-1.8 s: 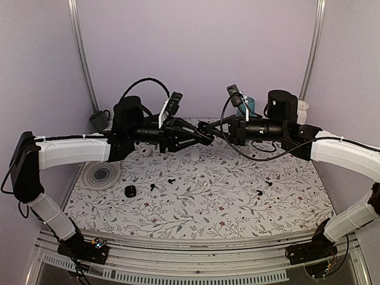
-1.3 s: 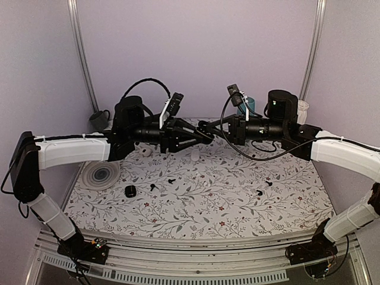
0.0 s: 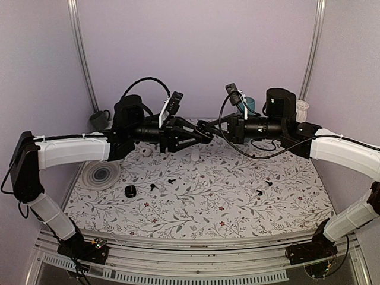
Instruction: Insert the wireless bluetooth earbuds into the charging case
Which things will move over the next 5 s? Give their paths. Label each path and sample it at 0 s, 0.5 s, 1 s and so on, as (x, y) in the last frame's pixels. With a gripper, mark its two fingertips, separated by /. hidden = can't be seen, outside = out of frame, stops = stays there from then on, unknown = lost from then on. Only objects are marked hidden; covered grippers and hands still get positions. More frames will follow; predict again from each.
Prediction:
black charging case with open lid: (205, 132) (205, 133) (205, 133) (205, 133) (205, 133) (204, 134) (202, 134) (200, 131) stops
robot's left gripper: (203, 134)/(201, 140) (203, 135)/(201, 141) (202, 136)/(201, 139) (202, 138)/(201, 141) (201, 137)/(201, 141) (201, 137)/(201, 140) (198, 138)/(199, 141) (195, 133)/(196, 137) stops
robot's right gripper: (206, 128)/(207, 127) (207, 128)/(208, 127) (207, 128)/(208, 127) (206, 127)/(210, 124) (209, 126)/(216, 123) (213, 124)/(222, 121) (231, 131)/(247, 133) (258, 165)/(275, 174) (264, 173)/(279, 183) (259, 172)/(272, 180) (255, 176)/(268, 184)

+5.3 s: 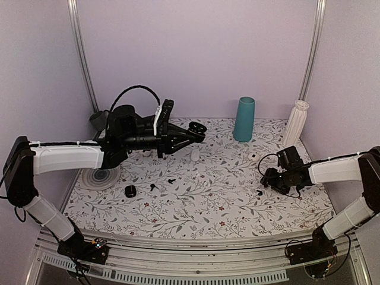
black charging case with open lid: (197, 132) (197, 132) (197, 132) (197, 133) (197, 133) (197, 133) (197, 134) (197, 139) (197, 143) (198, 145) (202, 148)
black earbud: (265, 185) hidden hidden hidden hidden hidden hidden hidden (226, 157) (221, 155) (219, 154)
robot's left gripper: (193, 136)/(193, 139) (193, 136)/(193, 139) (193, 136)/(193, 139) (193, 137)/(193, 140) (193, 137)/(193, 140) (193, 136)/(193, 140) (193, 136)/(193, 140) (195, 144)/(196, 148) (192, 146)/(193, 151) (193, 150)/(194, 155) (197, 149)/(198, 154)
robot's right gripper: (261, 180)/(273, 187) (264, 184)/(272, 187) (263, 184)/(270, 186) (262, 184)/(268, 186) (263, 184)/(268, 185) (262, 183)/(267, 184) (252, 174)/(255, 175) (238, 165)/(241, 165) (226, 160)/(229, 160) (222, 158)/(224, 158) (220, 157)/(222, 158)

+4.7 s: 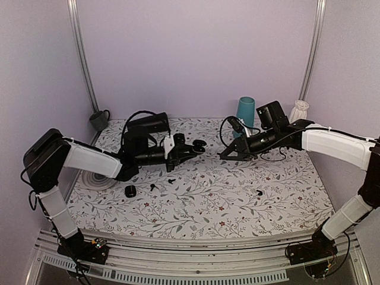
black charging case with open lid: (199, 147) (203, 149) (205, 152) (207, 155) (209, 158) (211, 161) (211, 162) (211, 161) (211, 162) (213, 166) (215, 169)
black earbud: (220, 154) (219, 154) (215, 155) (211, 157) (210, 159) (211, 162) (211, 163) (211, 162) (211, 163) (213, 167) (214, 170)
robot's left gripper: (194, 149)/(195, 154) (198, 152)/(199, 157) (200, 154)/(200, 159) (203, 158)/(203, 163) (205, 161)/(205, 166) (207, 164)/(207, 169) (207, 164)/(207, 169) (207, 162)/(207, 167) (207, 164)/(207, 169) (209, 168)/(208, 173) (212, 172)/(212, 177)
robot's right gripper: (221, 158)/(223, 158) (221, 157)/(222, 157) (216, 157)/(218, 158) (213, 159)/(215, 160) (211, 162)/(213, 162) (210, 164)/(212, 164) (210, 164)/(212, 164) (211, 164)/(213, 164) (211, 165)/(213, 165) (212, 169)/(214, 169) (214, 173)/(217, 173)

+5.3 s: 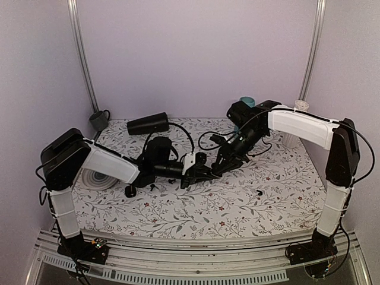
black charging case with open lid: (216, 170) (217, 170) (217, 170) (215, 164) (213, 158) (204, 149) (200, 150) stops
black earbud: (259, 192) (259, 192) (259, 192) (259, 192) (259, 192) (259, 192) (259, 192) (259, 192) (260, 189) (261, 185) (259, 183)
robot's left gripper: (213, 173)/(213, 178) (214, 173)/(214, 178) (214, 173)/(214, 177) (214, 169)/(214, 173) (209, 160)/(209, 165) (200, 151)/(200, 156) (195, 152)/(196, 157) (195, 155)/(196, 160) stops
robot's right gripper: (214, 173)/(217, 174) (213, 171)/(218, 173) (211, 170)/(218, 172) (210, 165)/(219, 168) (215, 153)/(225, 155) (241, 169)/(252, 171) (248, 190)/(258, 195) (245, 192)/(254, 198) (256, 184)/(263, 192) (254, 178)/(262, 184) (258, 176)/(266, 179)

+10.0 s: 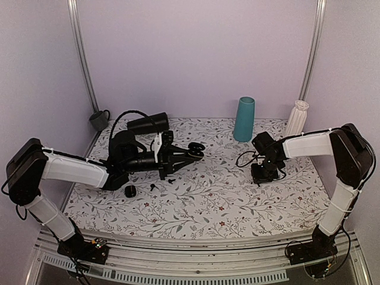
black charging case with open lid: (196, 151) (196, 151) (194, 149) (190, 144) (187, 138) (189, 132) (188, 130) (188, 129) (187, 127) stops
black earbud: (258, 183) (258, 183) (252, 179) (245, 149) (224, 126) (201, 123) (194, 124) (191, 125) (190, 124) stops
robot's left gripper: (192, 154)/(193, 159) (192, 154)/(193, 159) (190, 152)/(191, 157) (186, 147)/(186, 151) (184, 142)/(183, 146) (187, 136)/(185, 139) (186, 134)/(185, 137) (186, 134)/(185, 137) (185, 132)/(184, 135) (184, 130)/(183, 133) (183, 129)/(182, 132)
robot's right gripper: (254, 181)/(260, 181) (255, 182)/(258, 182) (249, 176)/(252, 176) (241, 144)/(244, 145) (220, 116)/(222, 116) (196, 116)/(197, 115) (190, 121)/(192, 120) (189, 121)/(191, 120) (188, 121)/(191, 120) (187, 119)/(189, 118) (186, 119)/(190, 117)

